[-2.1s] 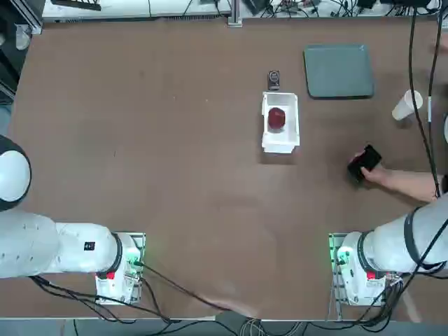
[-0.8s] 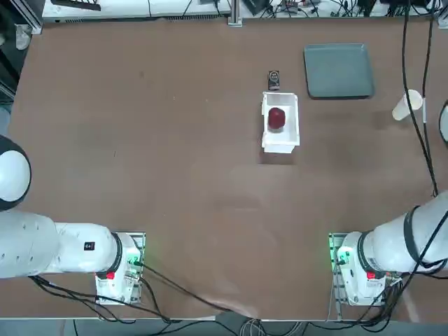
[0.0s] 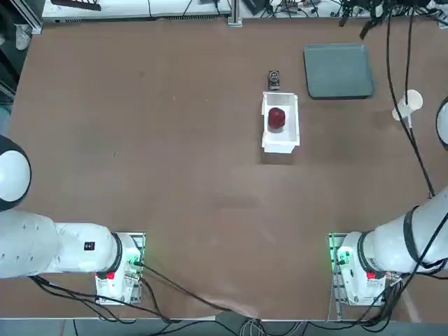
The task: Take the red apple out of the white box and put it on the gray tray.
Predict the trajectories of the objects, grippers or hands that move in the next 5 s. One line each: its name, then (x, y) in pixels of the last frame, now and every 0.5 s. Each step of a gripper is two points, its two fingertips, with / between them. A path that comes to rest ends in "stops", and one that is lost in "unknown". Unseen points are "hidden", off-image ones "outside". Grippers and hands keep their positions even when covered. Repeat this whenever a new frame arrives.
right gripper: (341, 26)/(362, 39) (317, 37)/(331, 55) (305, 50)/(311, 71) (286, 69)/(288, 88) (276, 82)/(277, 101) (280, 87)/(280, 106) (282, 93)/(282, 113) (282, 96)/(283, 116) (282, 98)/(283, 118) (282, 100)/(283, 121) (281, 102)/(283, 121)

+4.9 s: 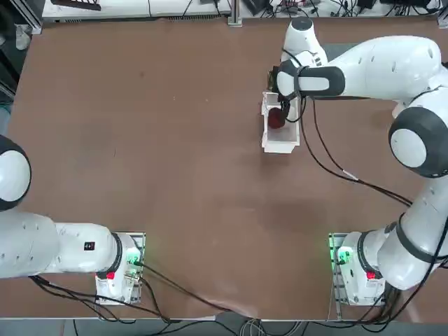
red apple: (277, 118) (277, 118) (277, 118) (277, 118) (276, 118) (276, 117) (276, 116) (277, 113) (287, 101) (305, 86) (324, 70)
right gripper: (281, 102)/(283, 121) (281, 103)/(283, 122) (281, 104)/(283, 123) (281, 104)/(283, 122) (281, 106)/(282, 121) (280, 107)/(282, 120) (280, 108)/(282, 119) (281, 104)/(283, 116) (289, 93)/(294, 105) (305, 77)/(314, 87) (322, 61)/(334, 70)

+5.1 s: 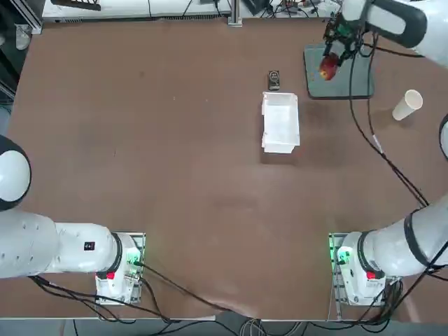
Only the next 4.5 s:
red apple: (329, 66) (346, 64) (350, 66) (347, 68) (344, 65) (343, 65) (348, 74) (353, 83) (355, 83) (357, 83)
right gripper: (326, 57)/(339, 66) (341, 55)/(356, 61) (344, 59)/(357, 62) (342, 62)/(355, 63) (339, 58)/(354, 60) (338, 56)/(354, 57) (339, 55)/(355, 55) (344, 48)/(362, 49) (355, 37)/(375, 39) (363, 29)/(386, 32)

